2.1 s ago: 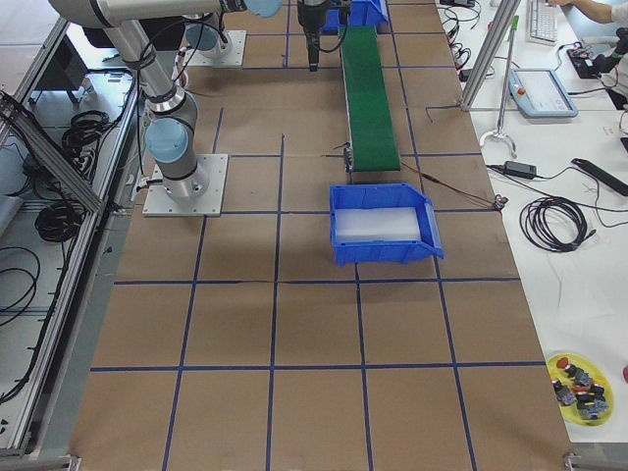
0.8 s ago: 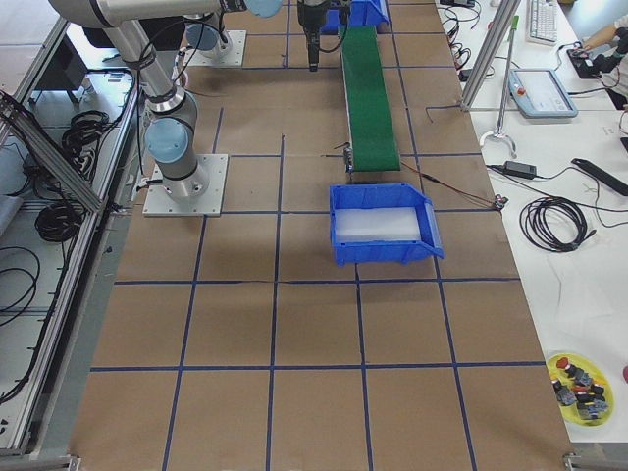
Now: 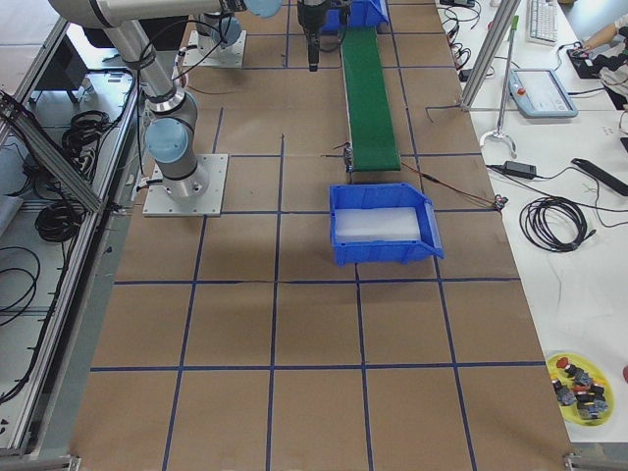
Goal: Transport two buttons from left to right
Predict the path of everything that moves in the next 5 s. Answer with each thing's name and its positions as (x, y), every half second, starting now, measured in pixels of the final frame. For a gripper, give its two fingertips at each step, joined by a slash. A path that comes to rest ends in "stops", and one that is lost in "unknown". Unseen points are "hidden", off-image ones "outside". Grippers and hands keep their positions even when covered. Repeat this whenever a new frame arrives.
robot's left gripper: outside outside outside outside outside/(337, 9) (333, 7)/(335, 16) (334, 7)/(335, 15) (335, 9)/(335, 13) outside/(339, 1) outside outside

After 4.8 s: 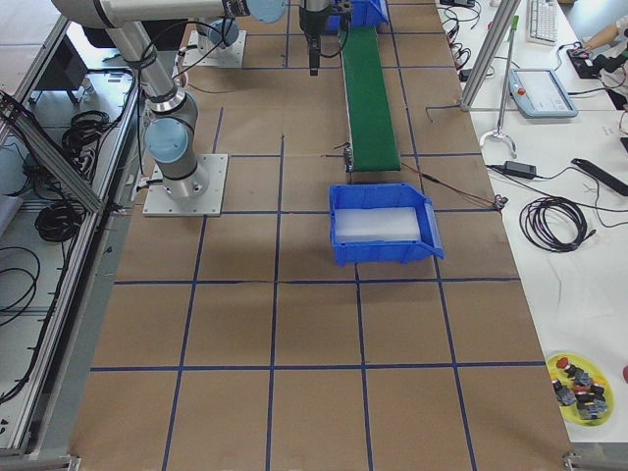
yellow-capped push button: hidden hidden hidden (355, 30) (358, 33) (359, 35) (360, 38) (360, 40) (361, 42) (362, 45) (363, 48)
robot's left gripper: outside outside (354, 20)/(354, 24) (354, 30)/(353, 35) (359, 32)/(358, 37) (360, 32)/(359, 38) (363, 19)/(362, 31) outside/(360, 5) outside outside outside

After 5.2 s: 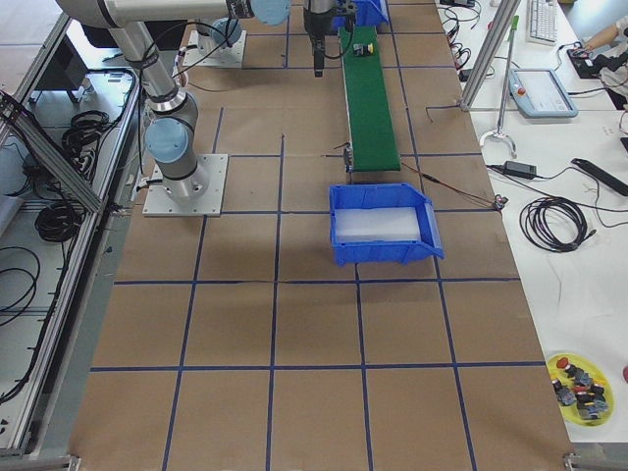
yellow-capped push button: (363, 49) (364, 52) (364, 55) (365, 58) (365, 61) (365, 64) (365, 67) (365, 71) (366, 74) (367, 78) (368, 81)
robot's left gripper: outside outside outside/(362, 3) (361, 1)/(361, 10) (361, 5)/(361, 14) (361, 7)/(361, 13) (361, 7)/(362, 11) (362, 1)/(363, 4) outside outside outside
robot's right gripper: (318, 56)/(319, 76) (318, 56)/(318, 76) (318, 56)/(318, 76) (318, 56)/(318, 77) (318, 58)/(319, 78) (320, 58)/(320, 78) (335, 64)/(335, 84) (355, 78)/(354, 98) (365, 86)/(364, 106) (370, 88)/(370, 108) (376, 91)/(376, 112)

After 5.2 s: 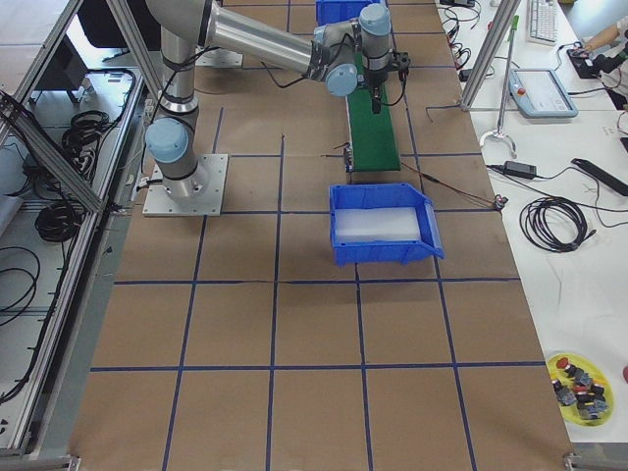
yellow-capped push button: (368, 82) (368, 86) (369, 89) (369, 93) (370, 96) (370, 100) (370, 104) (371, 108) (372, 112) (373, 116) (374, 117)
robot's left gripper: outside/(361, 0) (356, 11)/(356, 15) (359, 23)/(359, 28) (365, 27)/(365, 32) (366, 30)/(366, 35) (367, 24)/(367, 34) (365, 9)/(365, 21) outside/(352, 1) outside stops
robot's right gripper: (377, 92)/(377, 113) (377, 100)/(377, 121) (378, 101)/(378, 122) (377, 102)/(377, 122) (376, 103)/(375, 124) (376, 103)/(376, 123) (377, 104)/(375, 125) (378, 105)/(376, 125) (379, 102)/(376, 122) (375, 105)/(372, 125) (373, 114)/(371, 129)

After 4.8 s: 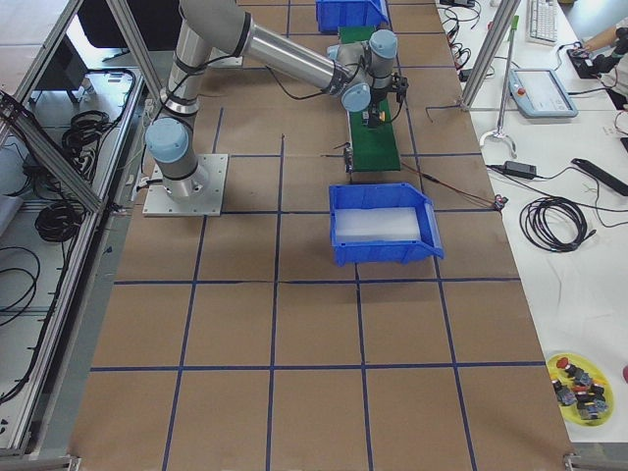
yellow-capped push button: (373, 118) (376, 117) (378, 116) (381, 139) (384, 170) (384, 197) (371, 212) (361, 223) stops
red-capped push button: hidden hidden hidden hidden hidden (366, 65) (367, 68) (368, 72) (368, 75) (369, 79) hidden
robot's right gripper: (373, 109)/(371, 128) (373, 119)/(372, 128) (377, 116)/(376, 124) (380, 127)/(381, 136) (383, 170)/(386, 180) (381, 199)/(384, 210) (370, 214)/(372, 225) (360, 222)/(361, 232) (359, 224)/(359, 234) (359, 225)/(359, 236) (365, 218)/(365, 240)

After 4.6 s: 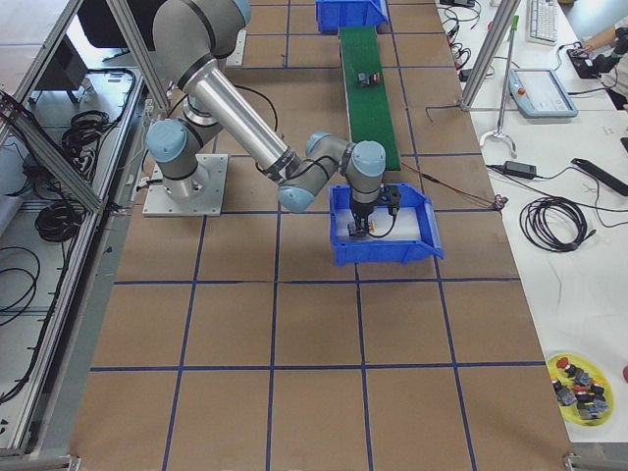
red-capped push button: (369, 80) hidden hidden hidden (372, 97) (372, 99) (373, 103) (374, 107) (374, 111) (375, 115) (375, 118)
robot's right gripper: (361, 224)/(361, 237) (367, 215)/(368, 239) (375, 193)/(378, 217) (380, 158)/(385, 183) (377, 117)/(380, 140) (378, 79)/(379, 99) (380, 81)/(382, 100) (384, 93)/(386, 112) (382, 96)/(381, 116) (379, 97)/(377, 116) (375, 107)/(374, 125)

